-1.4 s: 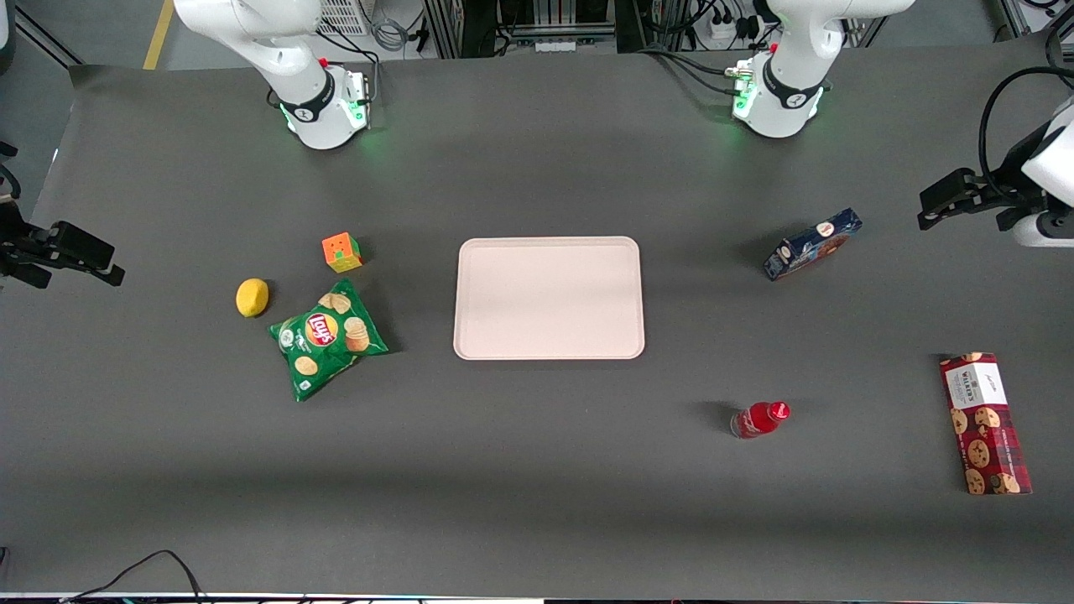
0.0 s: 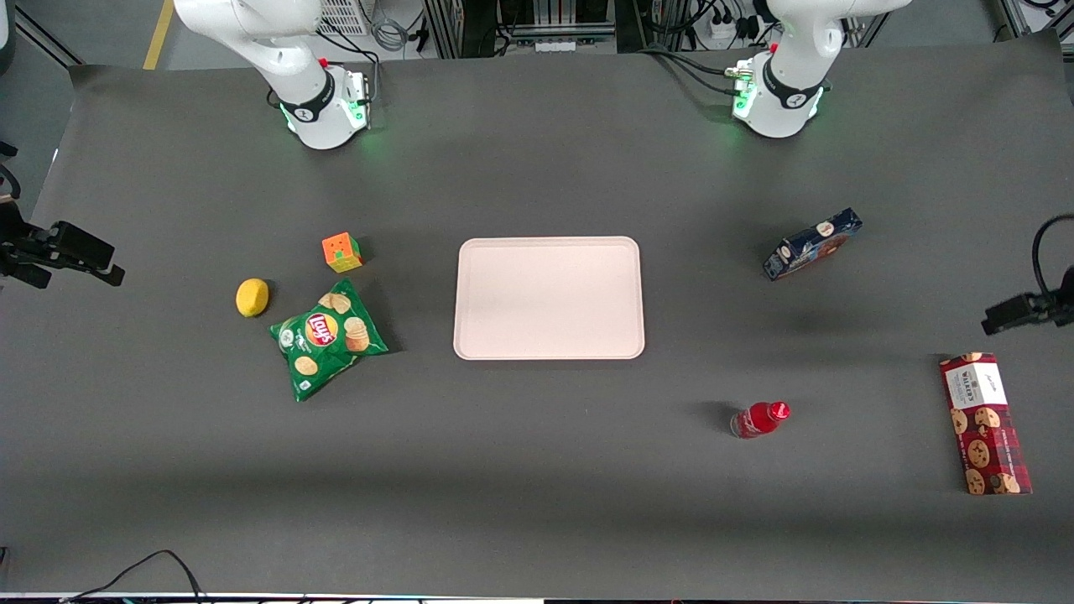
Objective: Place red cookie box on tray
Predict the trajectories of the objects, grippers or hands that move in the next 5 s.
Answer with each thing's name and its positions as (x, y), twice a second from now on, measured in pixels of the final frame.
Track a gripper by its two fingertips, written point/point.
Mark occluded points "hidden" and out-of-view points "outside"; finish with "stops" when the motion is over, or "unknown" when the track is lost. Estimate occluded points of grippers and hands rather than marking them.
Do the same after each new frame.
red cookie box: (985, 423) (985, 423) (985, 423) (985, 423) (986, 419) (987, 415) (984, 404) (941, 334) (775, 276) (670, 269) (628, 275)
gripper: (985, 328)/(1051, 320) (982, 375)/(1038, 370) (983, 409)/(1041, 412) (965, 411)/(1018, 414) (969, 424)/(997, 427) (975, 426)/(991, 429) (981, 406)/(998, 409) (939, 337)/(957, 338) (761, 280)/(779, 279) (655, 271)/(670, 270) (618, 275)/(631, 275)

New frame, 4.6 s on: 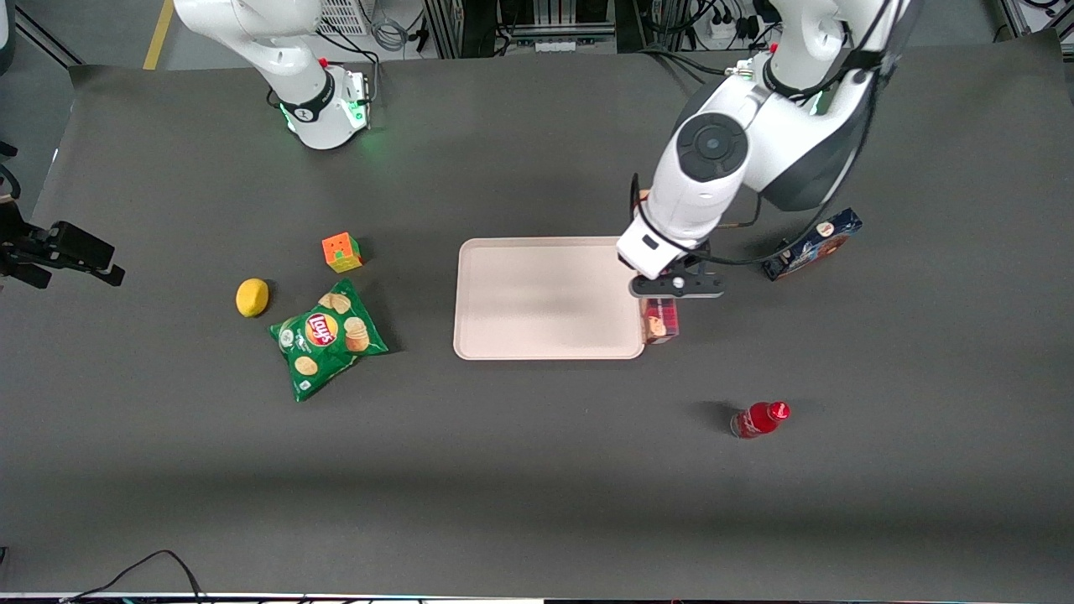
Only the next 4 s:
red cookie box: (656, 268) (623, 276) (616, 287) (626, 295) stops
gripper: (648, 271)/(663, 271) (615, 276)/(628, 276) (609, 285)/(622, 285) (618, 295)/(630, 295) (615, 296)/(630, 296) (604, 299)/(649, 298) (633, 327)/(683, 323) (742, 335)/(798, 335) (872, 289)/(938, 285)

